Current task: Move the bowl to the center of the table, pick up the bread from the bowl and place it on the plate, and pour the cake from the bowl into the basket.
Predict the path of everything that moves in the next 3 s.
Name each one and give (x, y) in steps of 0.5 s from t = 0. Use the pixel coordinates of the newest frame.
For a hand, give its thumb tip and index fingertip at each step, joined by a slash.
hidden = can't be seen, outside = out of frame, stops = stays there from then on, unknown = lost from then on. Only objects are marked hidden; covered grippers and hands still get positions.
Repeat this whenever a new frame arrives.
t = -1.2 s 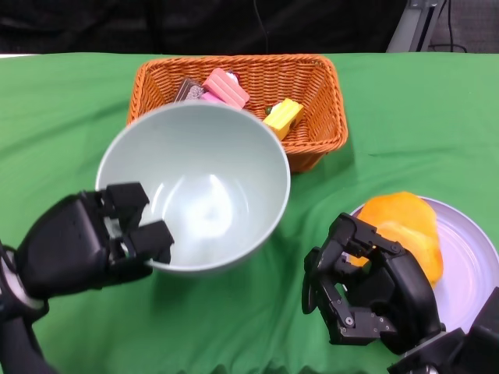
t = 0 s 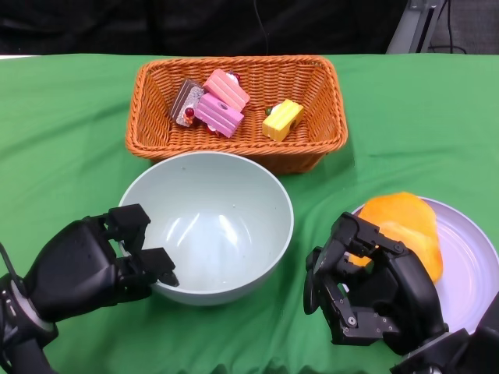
left robot hand: (161, 288)/(175, 283) (152, 303)/(182, 238) (150, 305)/(188, 208) (174, 261)/(194, 233) (192, 269)/(204, 289) (203, 303)/(213, 322) (206, 304)/(216, 323)
right robot hand: (320, 281)/(309, 312) (320, 281)/(309, 312) (320, 282)/(309, 312) (321, 284)/(312, 311) (319, 291)/(311, 313) (316, 307)/(308, 328) (314, 309)/(307, 330)

